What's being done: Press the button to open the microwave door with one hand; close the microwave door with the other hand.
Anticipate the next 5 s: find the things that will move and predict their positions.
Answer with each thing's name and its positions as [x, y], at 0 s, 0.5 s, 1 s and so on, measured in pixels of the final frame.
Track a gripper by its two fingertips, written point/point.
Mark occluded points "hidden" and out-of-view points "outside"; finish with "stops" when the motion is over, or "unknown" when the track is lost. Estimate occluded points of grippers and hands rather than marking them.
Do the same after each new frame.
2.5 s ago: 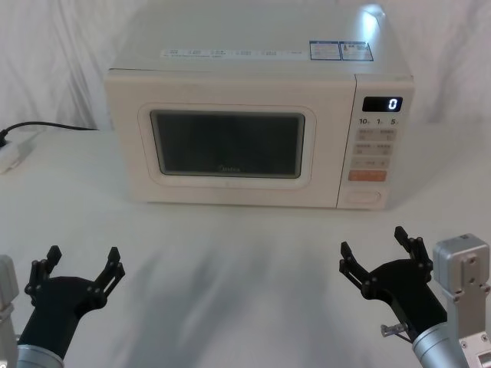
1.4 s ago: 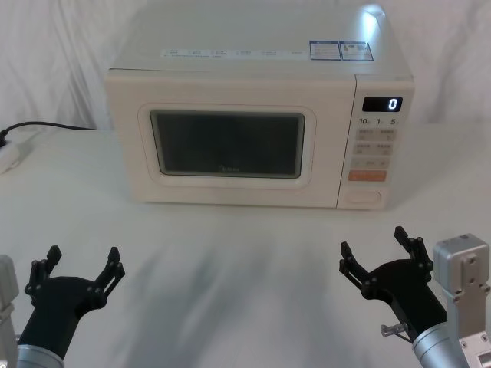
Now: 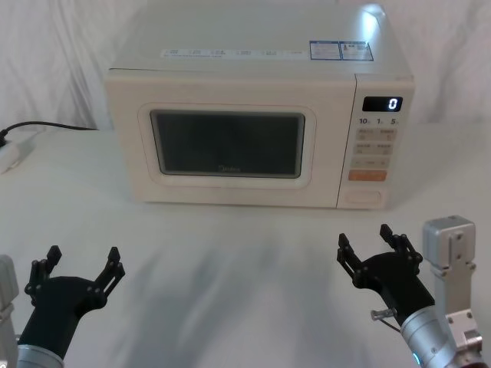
robot's right gripper: [341, 230]/[380, 223] [348, 219]/[364, 217] [350, 210]/[352, 210] [350, 205]/[351, 205] [354, 202]/[355, 202] [356, 195]/[357, 194] [361, 192]/[362, 192] [364, 191]/[365, 191] stops

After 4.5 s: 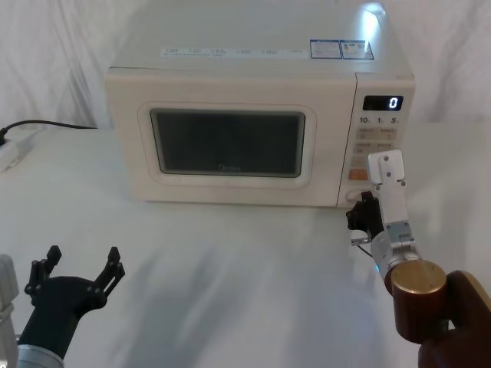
cream microwave door: [232, 139] [232, 141] [232, 143] [211, 170] [177, 208] [156, 220] stops
robot's right gripper: [364, 190]/[365, 190] [364, 188]/[365, 188] [363, 186]/[364, 186] [363, 184]/[365, 184] [364, 184]/[365, 183] [364, 197]/[366, 196] [365, 198]/[366, 198] [405, 194]/[412, 193] [417, 197]/[445, 195] [413, 203]/[462, 200] [416, 206]/[466, 203]

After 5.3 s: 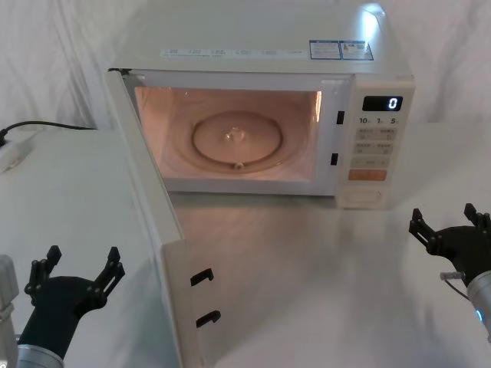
cream microwave door: [156, 220] [156, 220] [156, 220] [156, 220] [156, 220] [157, 220] [159, 219] [161, 218] [176, 209] [195, 197] [212, 182]
robot's left gripper: [55, 246]/[110, 247] [57, 246]/[109, 247] [68, 246]/[98, 246] [79, 249]/[84, 249] [80, 247]/[81, 247] [78, 228]/[80, 228] [107, 205]/[109, 205] [135, 183]/[137, 184] [156, 176]/[158, 176] [184, 160]/[185, 161] [211, 148]/[213, 148]

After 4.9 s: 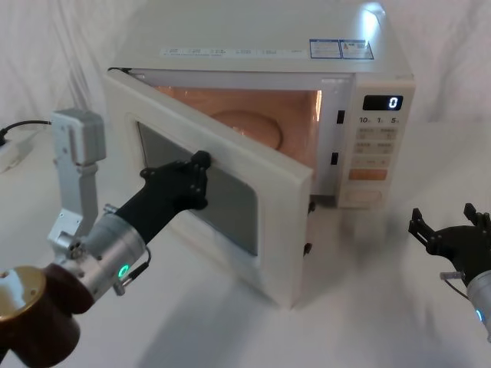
cream microwave door: [209, 185] [222, 170] [228, 159] [230, 151] [232, 145] [233, 140] stops
robot's left gripper: [204, 152]/[206, 152] [234, 137]/[235, 137] [242, 125]/[243, 126] [244, 112]/[245, 113] [253, 104]/[254, 104] [258, 97]/[259, 97] [259, 93]/[261, 93] [260, 95]/[261, 95] [250, 99]/[252, 99] [212, 108]/[213, 108] [165, 127]/[182, 129]

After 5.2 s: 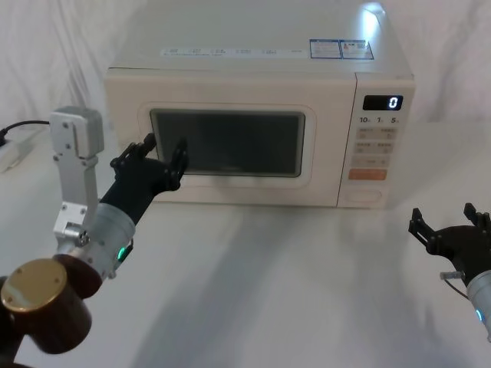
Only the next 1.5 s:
robot's left gripper: [152, 135]/[179, 139] [122, 172]/[168, 178] [104, 199]/[151, 204] [96, 205]/[142, 208]

